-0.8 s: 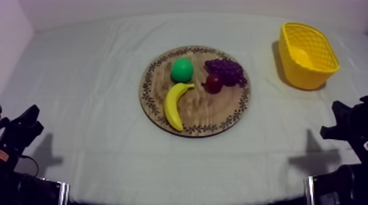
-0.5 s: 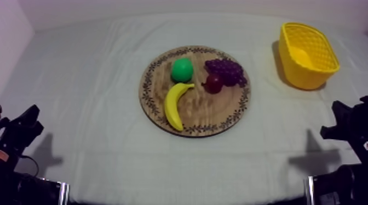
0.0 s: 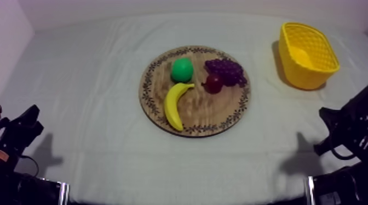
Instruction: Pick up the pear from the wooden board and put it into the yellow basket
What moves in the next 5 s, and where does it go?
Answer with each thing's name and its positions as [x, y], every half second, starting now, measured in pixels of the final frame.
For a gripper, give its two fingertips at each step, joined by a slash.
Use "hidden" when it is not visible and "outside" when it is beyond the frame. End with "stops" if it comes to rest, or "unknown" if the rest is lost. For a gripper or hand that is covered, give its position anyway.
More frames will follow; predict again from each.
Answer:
green pear: [182, 70] [182, 70] [182, 70] [182, 70] [182, 70] [182, 70] [182, 70] [183, 70] [186, 64] [195, 45] [246, 14]
robot's right gripper: [322, 110]/[322, 110] [318, 85]/[318, 85] [279, 33]/[279, 33] [211, 21]/[211, 21] [174, 21]/[192, 16] [167, 38]/[202, 26] [168, 61]/[202, 50] [169, 76]/[199, 64] [173, 73]/[195, 63] [180, 52]/[204, 41] [231, 2]/outside

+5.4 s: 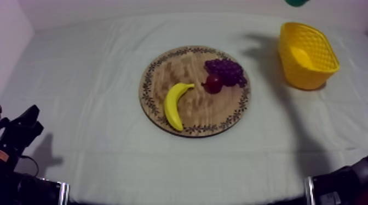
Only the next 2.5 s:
green pear: [297, 1] [299, 31] [301, 61] [312, 64] stops
robot's right gripper: outside [293, 35]/[314, 36] [290, 41]/[320, 43] [301, 25]/[325, 28] [325, 22]/[338, 25] [343, 73]/[344, 73]

